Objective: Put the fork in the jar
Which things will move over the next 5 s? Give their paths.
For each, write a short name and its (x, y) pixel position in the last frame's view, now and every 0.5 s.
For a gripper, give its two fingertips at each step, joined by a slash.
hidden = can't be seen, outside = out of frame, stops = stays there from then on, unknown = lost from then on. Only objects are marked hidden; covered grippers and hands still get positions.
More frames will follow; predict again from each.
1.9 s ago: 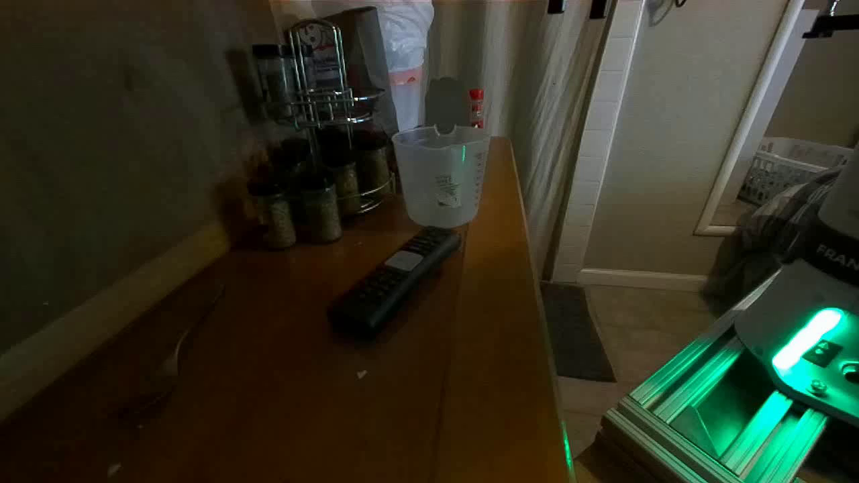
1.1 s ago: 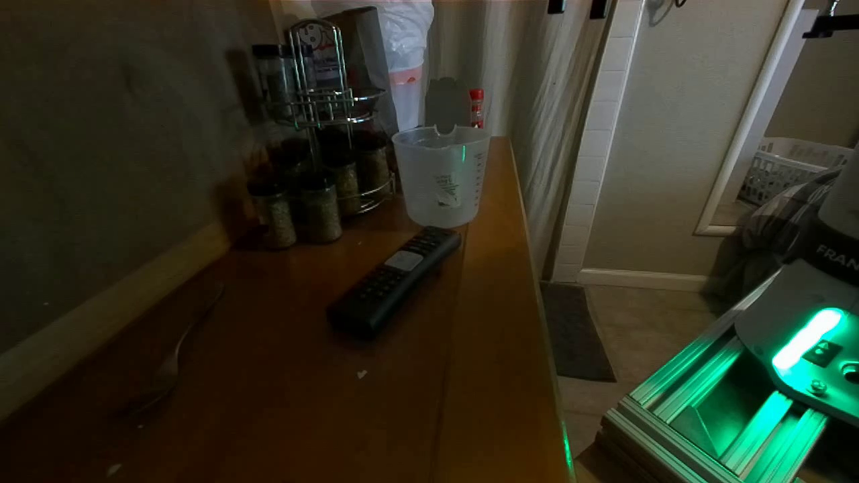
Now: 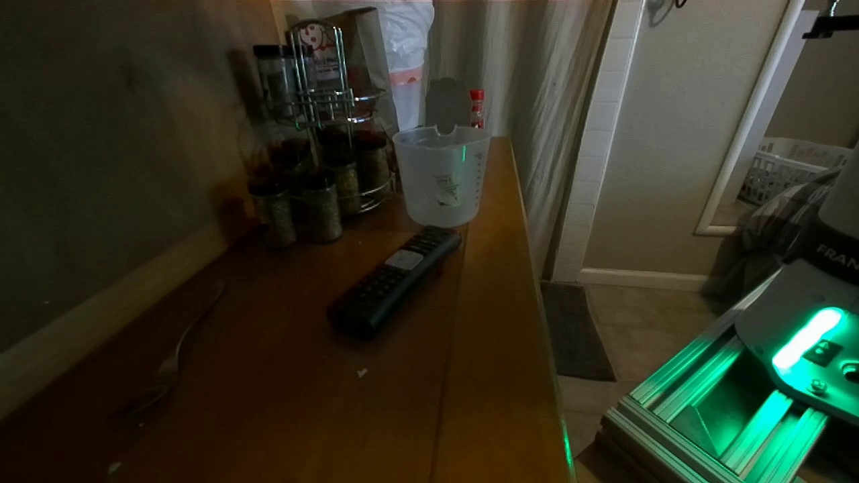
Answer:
gripper: outside outside outside (261, 16)/outside (185, 46)/(177, 50) (127, 157)/(166, 197) (125, 181)/(182, 223) (169, 281)/(252, 322) (159, 314)/(213, 353) (160, 302)/(197, 336) (151, 341)/(186, 369)

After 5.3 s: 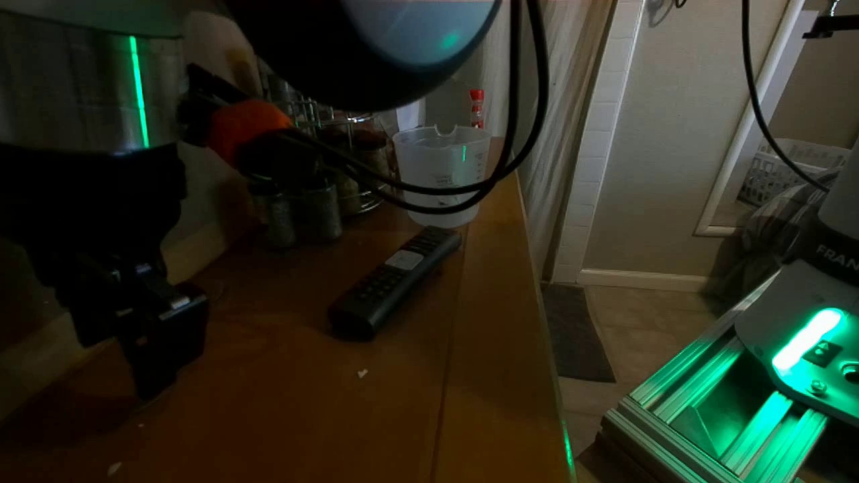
metal fork: (172, 360) (172, 360) (172, 360) (172, 360) (172, 360) (172, 360) (170, 361) (160, 365) (135, 359) (109, 354) (95, 311)
gripper: (103, 341)/(154, 386) (128, 350)/(200, 381) (141, 331)/(229, 362) (176, 328)/(252, 342) (157, 327)/(206, 334) (168, 328)/(207, 331) (172, 338)/(201, 339) (171, 354)/(182, 354) (157, 354)/(166, 354) (156, 332)/(165, 335) (95, 338)/(104, 344)

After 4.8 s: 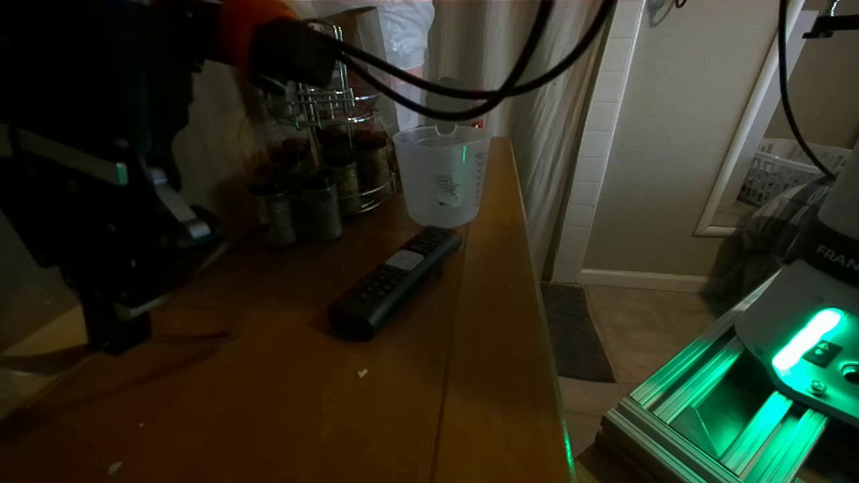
metal fork: (94, 350) (96, 252) (105, 157) (161, 85) (260, 38) (303, 21) (346, 27) (375, 47) (390, 66) (396, 82) (404, 107)
gripper: (120, 337)/(130, 342) (70, 284)/(76, 293) (92, 150)/(94, 159) (132, 73)/(133, 78) (257, 2)/(257, 4) outside (337, 11)/(336, 13) (380, 32)/(379, 32) (388, 63)/(387, 64) (398, 81)/(397, 83) (406, 109)/(406, 110)

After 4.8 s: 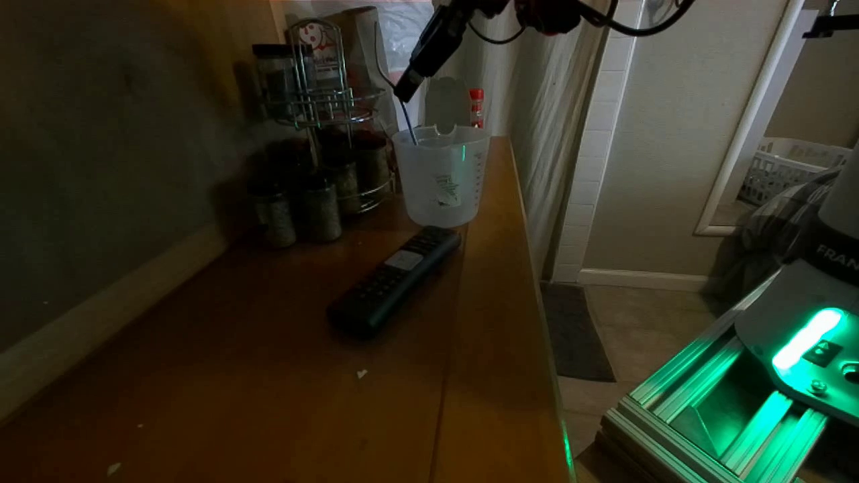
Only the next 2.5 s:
metal fork: (400, 97) (411, 122) (423, 147) (417, 153) (408, 156) (400, 158)
gripper: (401, 98)/(401, 99) (416, 128)/(416, 129) (424, 156)/(425, 159) (421, 139)/(427, 154) (412, 85)/(414, 98) (399, 82)/(402, 95)

